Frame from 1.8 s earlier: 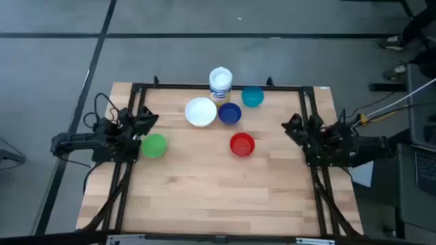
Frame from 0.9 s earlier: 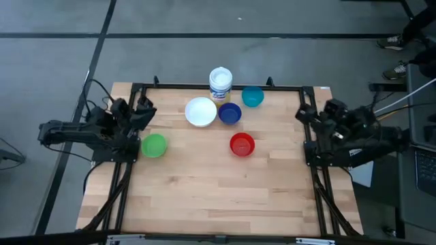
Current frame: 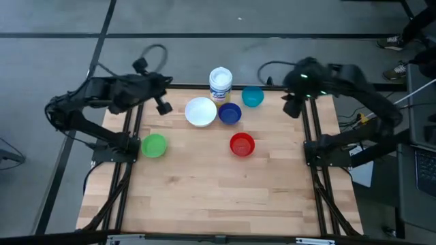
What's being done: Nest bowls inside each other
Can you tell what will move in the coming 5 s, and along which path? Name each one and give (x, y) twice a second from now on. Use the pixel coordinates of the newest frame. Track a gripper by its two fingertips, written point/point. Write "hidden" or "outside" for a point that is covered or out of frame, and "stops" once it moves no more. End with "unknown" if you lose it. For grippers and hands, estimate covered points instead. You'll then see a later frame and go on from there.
teal bowl: (253, 97) (253, 97) (253, 97) (253, 97) (252, 98) (252, 99) (257, 99) (262, 100) (259, 104) (256, 106) (229, 113)
wipes canister: (221, 87) (221, 87) (221, 87) (221, 87) (221, 87) (221, 87) (220, 87) (218, 89) (213, 93) stops
robot's left gripper: (173, 79)/(173, 79) (182, 91)/(182, 93) (181, 94)/(182, 97) (181, 91)/(182, 94) (181, 91)/(182, 95) (181, 92)/(182, 96) (181, 92)/(182, 96) (181, 93)/(182, 96) (176, 92)/(176, 93) (163, 79)/(163, 80) (155, 81)/(155, 82)
robot's right gripper: (282, 99)/(285, 93) (267, 97)/(269, 91) (255, 103)/(258, 97) (254, 104)/(256, 98) (254, 106)/(256, 100) (259, 108)/(261, 103) (257, 108)/(258, 105) (259, 109)/(259, 109) (258, 109)/(258, 109) (256, 117)/(256, 117) (225, 144)/(225, 144)

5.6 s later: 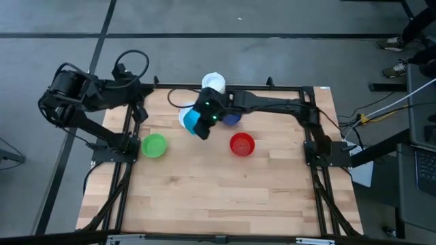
teal bowl: (196, 122) (198, 111) (195, 114) (194, 117) stops
red bowl: (242, 144) (242, 144) (242, 144) (242, 144) (242, 144) (242, 144) (242, 144) (242, 144) (241, 145) (240, 145) (233, 144)
robot's left gripper: (153, 90)/(154, 91) (153, 90)/(154, 91) (153, 89)/(153, 90) (153, 89)/(153, 90) (153, 90)/(154, 91) (151, 86)/(151, 87) (149, 90)/(149, 91) (150, 107)/(150, 108) (152, 112)/(153, 113) stops
robot's right gripper: (194, 128)/(194, 128) (196, 115)/(196, 115) (193, 120)/(193, 120) (191, 123)/(192, 122) (190, 123)/(192, 120) (187, 138)/(187, 135) (235, 133)/(234, 129) (248, 153)/(249, 147) (245, 161)/(245, 155) (243, 162)/(243, 157) (235, 158)/(235, 157)

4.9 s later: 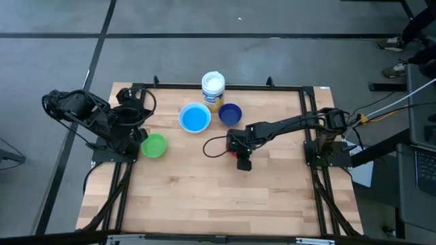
red bowl: (239, 145) (211, 132) (196, 115) (195, 113) (195, 114) (194, 115) stops
robot's left gripper: (153, 113)/(154, 114) (152, 108)/(153, 109) (151, 104)/(152, 105) (150, 102)/(151, 103) (150, 103)/(151, 103) (151, 103)/(151, 104) (151, 103)/(151, 104) (151, 103)/(151, 104) (151, 103)/(151, 104) (153, 107)/(153, 108) (152, 123)/(153, 123)
robot's right gripper: (238, 159)/(238, 158) (207, 140)/(207, 139) (193, 126)/(193, 126) (194, 123)/(194, 123) (194, 125)/(194, 125) (192, 129)/(192, 124) (193, 125)/(194, 123) (194, 129)/(194, 127) (196, 128)/(196, 121) (204, 139)/(203, 133) (213, 127)/(212, 121)

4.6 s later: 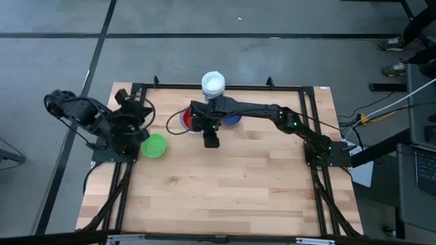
dark blue bowl: (230, 114) (230, 114) (230, 115) (231, 115) (233, 116) (236, 118) (234, 123) (225, 130) (218, 133) (215, 134) (213, 134)
robot's left gripper: (153, 109)/(153, 110) (153, 124)/(153, 125) (156, 130)/(156, 131) (157, 131)/(157, 132) (158, 133)/(158, 134) (168, 135)/(168, 136) (190, 112)/(190, 112) (200, 122)/(200, 122) (203, 123)/(204, 126) stops
robot's right gripper: (206, 139)/(205, 133) (216, 127)/(215, 120) (230, 124)/(230, 119) (230, 128)/(230, 123) (232, 136)/(232, 136) (237, 130)/(237, 130) (233, 140)/(233, 140) (229, 145)/(229, 145) (219, 147)/(219, 147) (216, 148)/(216, 148) (214, 147)/(214, 147)

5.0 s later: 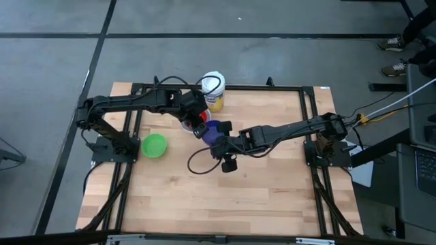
dark blue bowl: (213, 133) (204, 129) (199, 117) (194, 114) (193, 115) stops
robot's left gripper: (204, 125)/(204, 126) (199, 118)/(199, 118) (191, 107)/(191, 107) (186, 104)/(186, 104) (188, 107)/(188, 107) (185, 104)/(188, 107) (161, 117)/(163, 120) (147, 131)/(148, 134) (154, 137)/(156, 139) (145, 132)/(146, 135) (151, 133)/(152, 136)
robot's right gripper: (214, 147)/(214, 147) (209, 150)/(208, 143) (222, 158)/(221, 149) (234, 147)/(234, 141) (238, 140)/(240, 132) (237, 140)/(238, 132) (221, 142)/(222, 134) (215, 141)/(215, 133) (222, 154)/(222, 146) stops

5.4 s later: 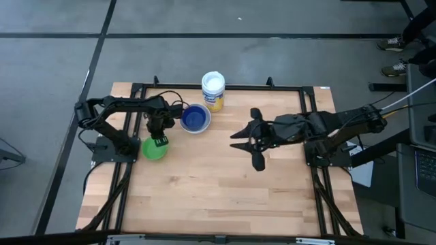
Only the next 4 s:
green bowl: (155, 148) (172, 137) (188, 120) (193, 112) (193, 114) stops
robot's left gripper: (154, 136)/(155, 139) (160, 135)/(160, 135) (180, 113)/(180, 113) (184, 108)/(184, 108) (183, 106)/(183, 106) (185, 105)/(188, 107) (194, 75)/(195, 79) (188, 94)/(189, 97) (186, 122)/(186, 123)
robot's right gripper: (230, 146)/(230, 138) (236, 147)/(237, 140) (237, 149)/(238, 142) (251, 138)/(252, 130) (263, 127)/(265, 120) (268, 125)/(270, 118) (282, 116)/(283, 109) (275, 120)/(276, 115) (274, 134)/(275, 130)

